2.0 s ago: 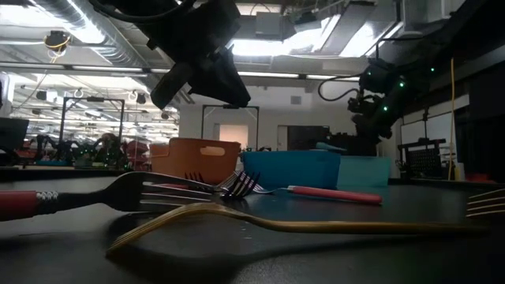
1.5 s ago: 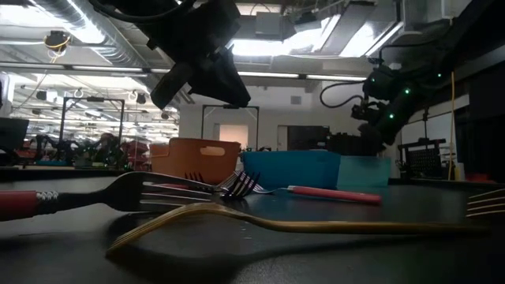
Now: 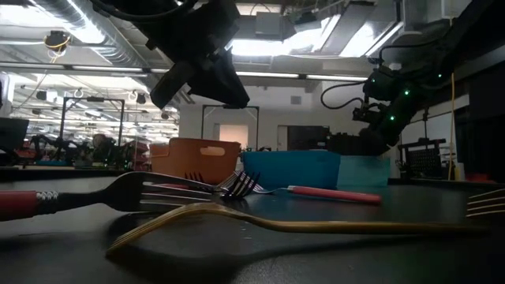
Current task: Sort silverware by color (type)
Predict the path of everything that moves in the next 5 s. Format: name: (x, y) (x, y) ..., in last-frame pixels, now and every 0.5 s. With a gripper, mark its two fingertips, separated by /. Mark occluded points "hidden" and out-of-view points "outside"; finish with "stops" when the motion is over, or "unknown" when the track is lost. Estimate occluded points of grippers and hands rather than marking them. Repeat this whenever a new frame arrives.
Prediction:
robot's left gripper: (248, 103)/(246, 106) (248, 103)/(246, 106) (248, 103)/(246, 106) (247, 104)/(247, 105) (233, 116)/(235, 113) (163, 116)/(166, 108) (72, 116)/(77, 107) (60, 60)/(65, 49) (62, 6)/(62, 5) (75, 52)/(77, 50) (48, 146)/(59, 134)

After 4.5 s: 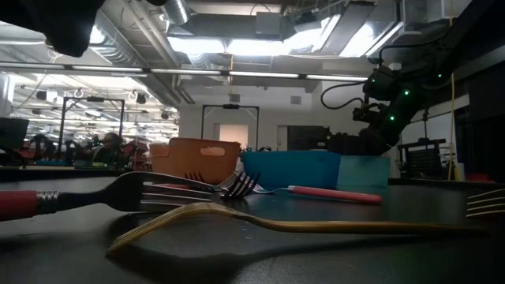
red-handled fork: (85, 198) (85, 198) (85, 198) (77, 196) (77, 196) (77, 196) (76, 191) (74, 187) (99, 106) (144, 29) (159, 24)
robot's left gripper: (75, 52)/(77, 50) (48, 146)/(59, 134) (75, 162)/(85, 156) (44, 209)/(52, 210) (40, 208)/(45, 211) (33, 214)/(37, 217) (30, 229)/(31, 230) (32, 206)/(33, 207) (125, 120)/(127, 119) (166, 43)/(168, 41) (176, 35)/(178, 34)

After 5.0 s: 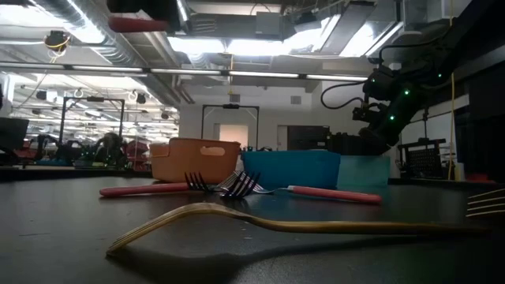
red-handled fork: (159, 24) (168, 57) (180, 99) (190, 129) hidden hidden hidden hidden hidden hidden hidden
robot's left gripper: (176, 35)/(178, 34) (180, 62)/(182, 61) (189, 105)/(192, 104) (196, 133)/(199, 132) (183, 152)/(186, 151) (180, 155)/(184, 153) (177, 156)/(185, 152) (176, 155)/(185, 151) (195, 143)/(202, 139) (205, 134)/(212, 129) (219, 120)/(225, 114)
robot's right gripper: (357, 164)/(361, 163) (357, 164)/(361, 163) (357, 164)/(361, 163) (357, 164)/(361, 163) (357, 164)/(361, 163) (357, 164)/(361, 163) (357, 164)/(361, 163) (357, 164)/(361, 163) (356, 155)/(359, 154) (348, 119)/(351, 122) (333, 97)/(334, 103)

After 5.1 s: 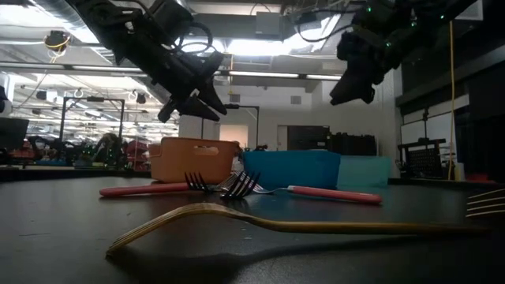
gold fork: (489, 204) (489, 204) (489, 204) (489, 204) (489, 204) (489, 204) (489, 204) (489, 204) (489, 204) (447, 185) (377, 155)
robot's right gripper: (331, 96)/(332, 102) (332, 89)/(332, 96) (368, 71)/(364, 83) (450, 64)/(440, 82) outside outside outside outside outside outside (438, 167)/(436, 167)

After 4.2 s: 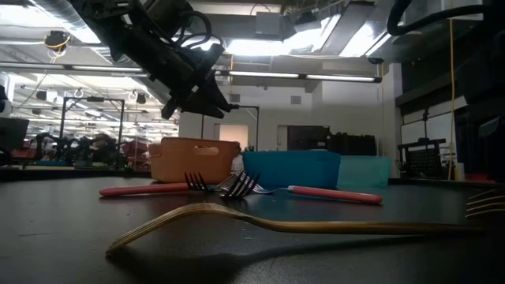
gold fork: (489, 204) (419, 173) (349, 143) (289, 112) (270, 80) (250, 48) (235, 22) (234, 18) (233, 13) (229, 25) (229, 25)
robot's left gripper: (224, 116)/(230, 111) (224, 116)/(230, 111) (228, 115)/(233, 109) (231, 110)/(236, 102) (249, 72)/(251, 61) (254, 49)/(255, 34) (254, 43)/(255, 28) (253, 40)/(254, 25) (253, 37)/(254, 27) (254, 32)/(254, 31) (254, 33)/(254, 31)
robot's right gripper: outside outside (367, 141)/(366, 141) (293, 108)/(293, 108) (258, 66)/(257, 65) (246, 39)/(245, 39) (243, 33)/(243, 32) (242, 30)/(242, 29) stops

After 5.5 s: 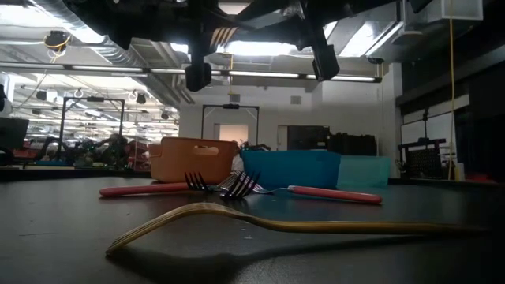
gold fork: (227, 32) (230, 39) (249, 64) (262, 90) (278, 116) (292, 139) (288, 145) hidden hidden hidden hidden
robot's left gripper: (253, 35)/(253, 33) (255, 41)/(255, 40) (254, 62)/(254, 61) (249, 79)/(249, 79) (277, 103)/(277, 102) (286, 128)/(286, 127) (283, 135)/(286, 131) (281, 136)/(288, 130) (281, 136)/(288, 130) (281, 134)/(288, 128) (281, 105)/(287, 101)
robot's right gripper: (243, 34)/(239, 19) (247, 43)/(241, 21) (278, 50)/(273, 31) (309, 78)/(305, 62) (317, 88)/(314, 72) (318, 89)/(315, 74) (318, 90)/(315, 74) (318, 89)/(315, 74) (318, 89)/(315, 74) (317, 89)/(316, 75) (309, 113)/(309, 103)

